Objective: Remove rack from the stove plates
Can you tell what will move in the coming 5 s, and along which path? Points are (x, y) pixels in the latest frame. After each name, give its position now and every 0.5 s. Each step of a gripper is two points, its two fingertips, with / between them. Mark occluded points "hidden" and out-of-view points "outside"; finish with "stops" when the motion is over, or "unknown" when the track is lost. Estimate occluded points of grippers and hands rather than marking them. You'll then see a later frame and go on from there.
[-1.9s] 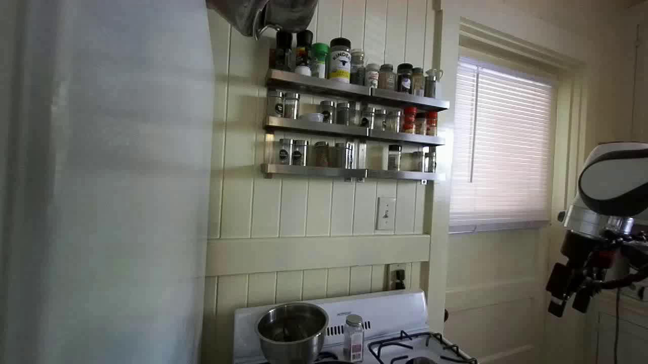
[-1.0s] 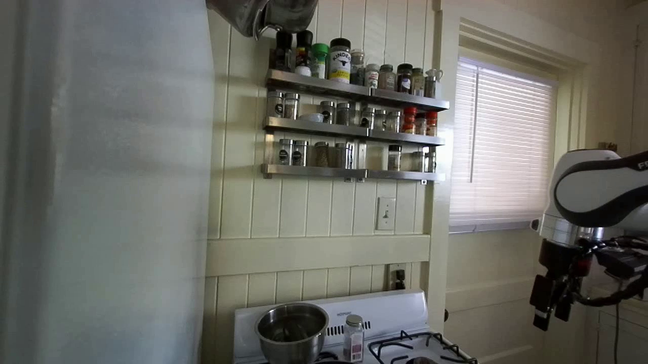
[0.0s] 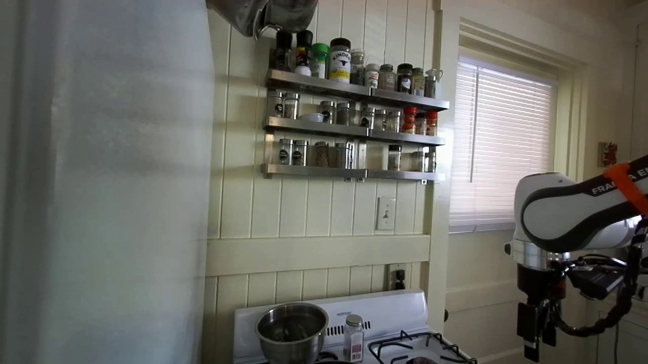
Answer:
black metal stove rack: (440, 363) (440, 363) (440, 363) (440, 363) (440, 363) (440, 363) (440, 363) (441, 363) (444, 363) (451, 362) (463, 359)
gripper: (548, 344)/(532, 359) (527, 355)/outside outside outside outside outside outside outside outside outside outside

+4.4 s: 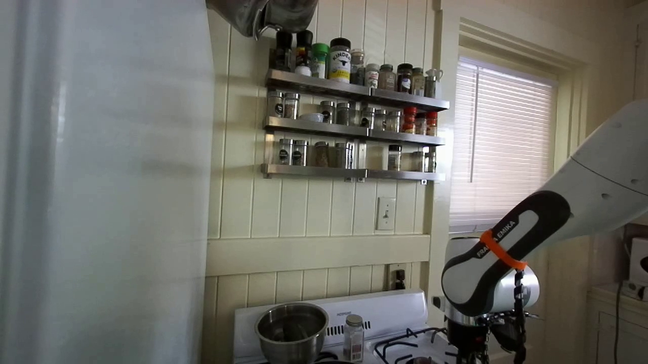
black metal stove rack: (449, 362) (461, 360) (473, 358) (484, 355) (482, 340) (480, 325) (479, 323) (479, 323) (456, 319) (427, 315) (393, 313)
gripper: outside outside outside outside (487, 346)/(487, 346) (473, 333)/(473, 333) (469, 331)/(469, 331) (469, 331)/(469, 331) (445, 336)/(445, 336) (409, 316)/(409, 316) (384, 307)/(384, 307)

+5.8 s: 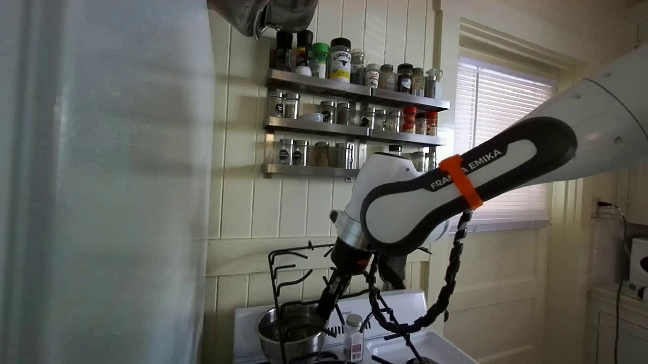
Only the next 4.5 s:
black metal stove rack: (337, 317) (325, 324) (319, 335) (316, 346) (314, 348) (313, 349) (311, 352) stops
gripper: (326, 314)/(326, 314) (314, 322)/(314, 322) (309, 337)/(309, 337) (312, 355)/(312, 355) (312, 362)/(312, 362) (311, 363)/(311, 363) (313, 363)/outside (313, 347)/(303, 359) (315, 331)/(301, 346) (351, 320)/(328, 337)

